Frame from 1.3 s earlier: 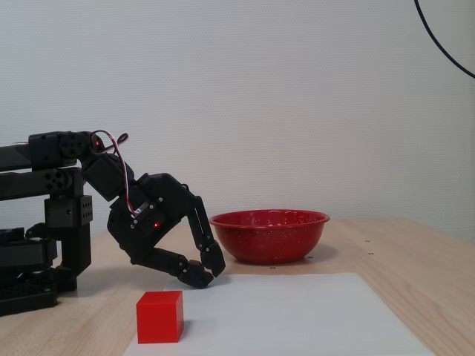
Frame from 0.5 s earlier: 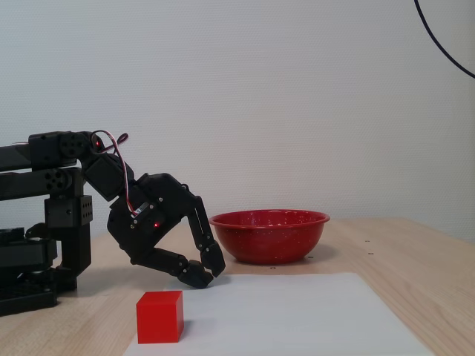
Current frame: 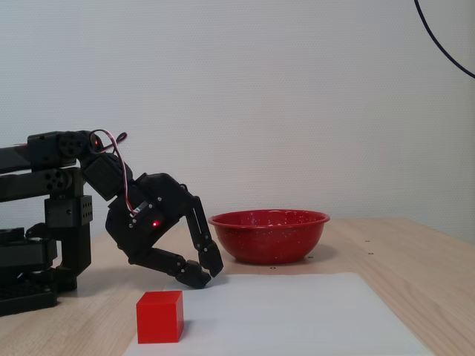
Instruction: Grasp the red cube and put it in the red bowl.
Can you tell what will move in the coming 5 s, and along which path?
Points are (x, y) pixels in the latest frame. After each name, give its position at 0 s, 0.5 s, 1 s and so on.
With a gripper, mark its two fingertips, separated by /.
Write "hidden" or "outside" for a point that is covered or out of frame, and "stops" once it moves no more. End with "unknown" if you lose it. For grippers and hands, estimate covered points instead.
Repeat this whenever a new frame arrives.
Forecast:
red cube: (160, 317) (160, 317) (160, 317) (160, 317) (160, 317) (160, 317) (160, 317) (160, 317) (160, 317) (162, 308) (165, 298)
black robot gripper: (206, 284)/(215, 276) (193, 270)/(204, 263) (181, 255)/(192, 250) (168, 241)/(180, 237) (140, 244)/(176, 239) (112, 246)/(172, 241) (98, 277)/(196, 266) (110, 299)/(214, 288) (115, 316)/(213, 306) (123, 311)/(206, 304) (133, 301)/(198, 297)

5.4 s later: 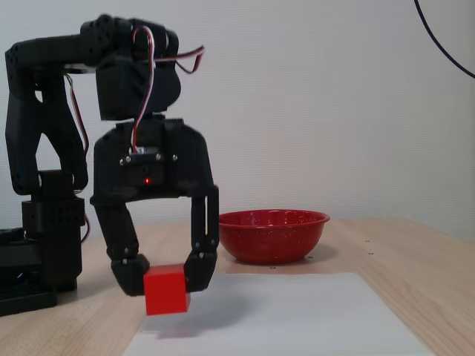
red cube: (167, 289) (191, 253) (215, 218) (239, 182) (240, 172) (245, 181) hidden hidden hidden hidden hidden
black robot gripper: (140, 293)/(192, 291) (167, 258)/(214, 253) (194, 223)/(235, 215) (221, 188)/(257, 177) (226, 179)/(256, 167) (233, 187)/(260, 176) (242, 192)/(262, 183) (251, 189)/(263, 184) (257, 181)/(264, 178) (259, 164)/(266, 160) (237, 161)/(244, 157)

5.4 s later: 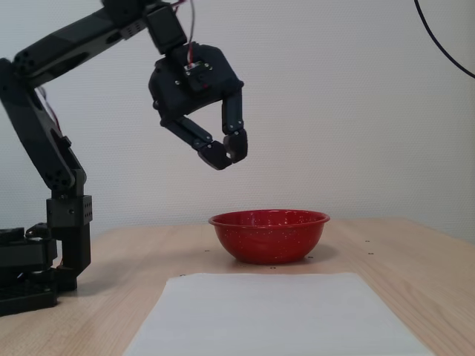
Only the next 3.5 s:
black robot gripper: (226, 167)/(236, 162) (214, 189)/(223, 182) (226, 219)/(235, 209) (241, 237)/(247, 226) (242, 244)/(248, 234) (209, 283)/(217, 276) stops

